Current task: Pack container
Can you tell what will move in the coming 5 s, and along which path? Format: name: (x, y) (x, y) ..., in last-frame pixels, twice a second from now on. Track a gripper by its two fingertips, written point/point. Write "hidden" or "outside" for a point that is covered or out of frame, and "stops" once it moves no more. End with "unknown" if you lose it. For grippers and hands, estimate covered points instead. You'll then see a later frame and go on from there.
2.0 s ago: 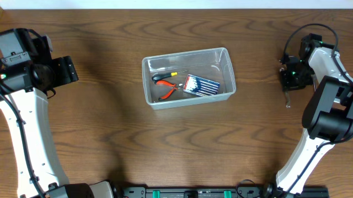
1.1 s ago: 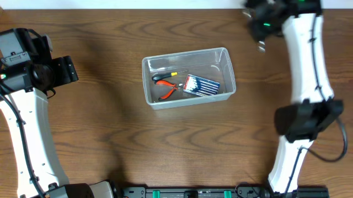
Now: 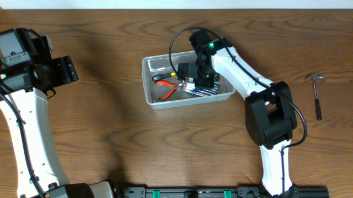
small hammer with black grip: (316, 96) (316, 96) (316, 96) (316, 96) (316, 96) (316, 96) (315, 96) (310, 95) (304, 91) (297, 87) (240, 54)
robot's right gripper: (199, 85)/(199, 84) (199, 91)/(201, 77) (272, 38)/(304, 20) (329, 73)/outside (304, 90)/(330, 90) (301, 92)/(326, 92) (306, 89)/(320, 90) (311, 89)/(315, 90) (312, 90)/(313, 90) (301, 85)/(302, 84) (236, 22)/(237, 21)

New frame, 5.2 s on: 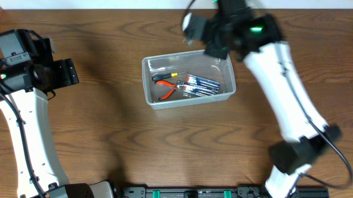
small hammer with black grip: (212, 37) (200, 72) stops
robot's left gripper: (45, 79)/(72, 73) (45, 80)/(73, 74) (45, 80)/(73, 74) (47, 77)/(80, 72) (63, 67)/(96, 70) (76, 89)/(113, 96) (69, 123)/(106, 121) (69, 128)/(104, 122) stops
robot's right gripper: (204, 42)/(204, 41) (191, 73)/(191, 72) (190, 82)/(190, 71) (191, 67)/(199, 42) (304, 39)/(339, 40) (308, 63)/(347, 69) (268, 120)/(303, 115) (262, 126)/(295, 119) (262, 127)/(295, 120) (255, 119)/(289, 110) (251, 113)/(282, 108)

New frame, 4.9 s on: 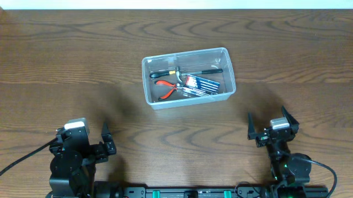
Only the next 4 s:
robot's left gripper: (70, 130)/(104, 124) (70, 130)/(104, 124) (70, 130)/(104, 124) (78, 133)/(113, 131) (88, 107)/(121, 107) (105, 110)/(134, 114) stops

